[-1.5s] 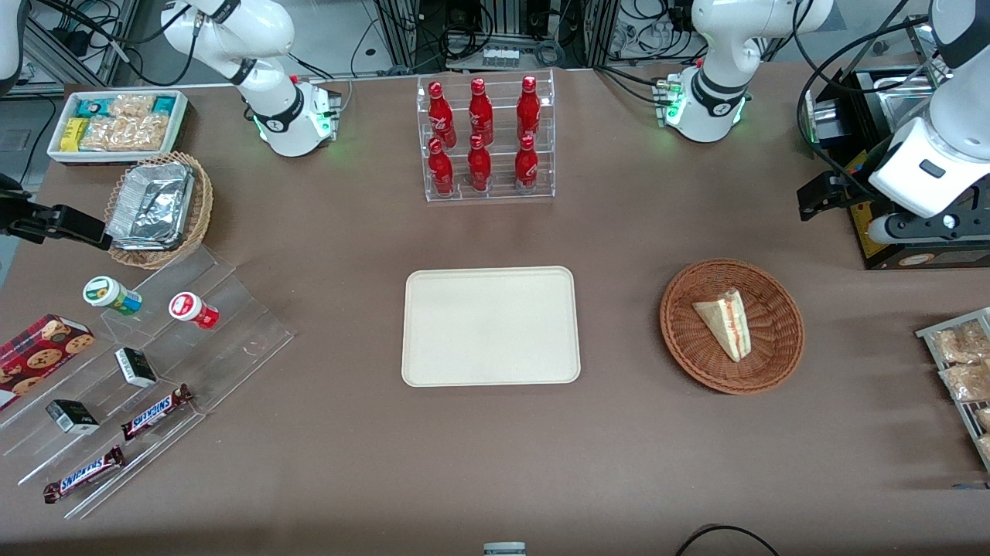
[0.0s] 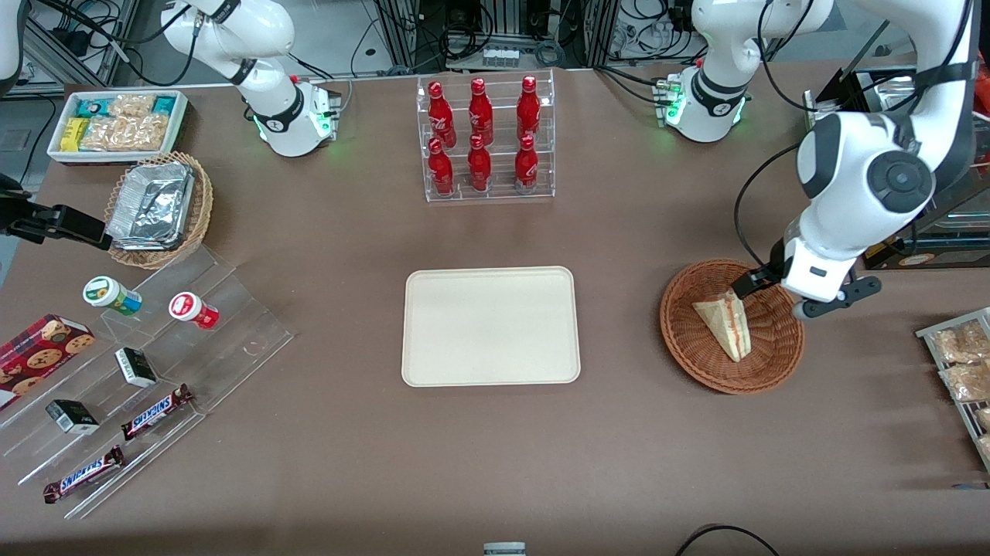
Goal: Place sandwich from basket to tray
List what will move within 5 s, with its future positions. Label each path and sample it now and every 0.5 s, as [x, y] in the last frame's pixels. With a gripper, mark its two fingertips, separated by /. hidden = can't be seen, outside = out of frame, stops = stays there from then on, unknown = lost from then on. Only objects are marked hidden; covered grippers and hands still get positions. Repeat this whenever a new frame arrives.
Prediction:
triangular wrapped sandwich: [725, 323] [725, 323] [725, 323] [717, 322] [706, 320] [666, 316] [594, 311] [534, 319] [512, 327] stops
gripper: [742, 295]/[785, 277] [722, 306]/[761, 288] [711, 319]/[746, 302] [717, 315]/[731, 308] [715, 306]/[722, 303] [663, 295]/[671, 293] [592, 282]/[600, 282] [530, 292]/[538, 292] [511, 308]/[518, 308] [508, 308]/[515, 309] [502, 309]/[519, 309]

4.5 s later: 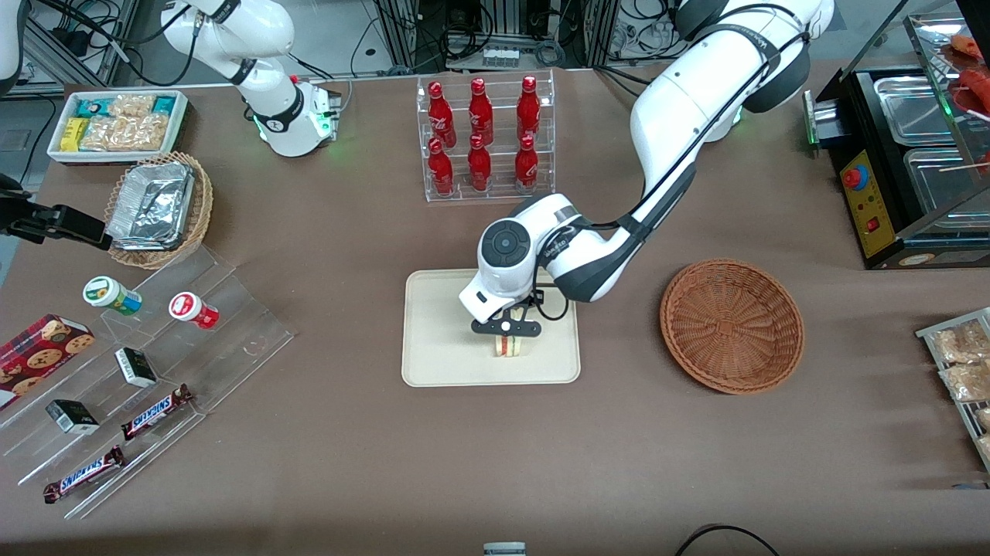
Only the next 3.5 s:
gripper: [508, 308]/[515, 309] [503, 309]/[519, 309] [494, 317]/[536, 317] [526, 346]/[571, 341] [595, 366]/[643, 357] [672, 364]/[723, 356] [695, 338]/[750, 329] [786, 282]/[846, 268]

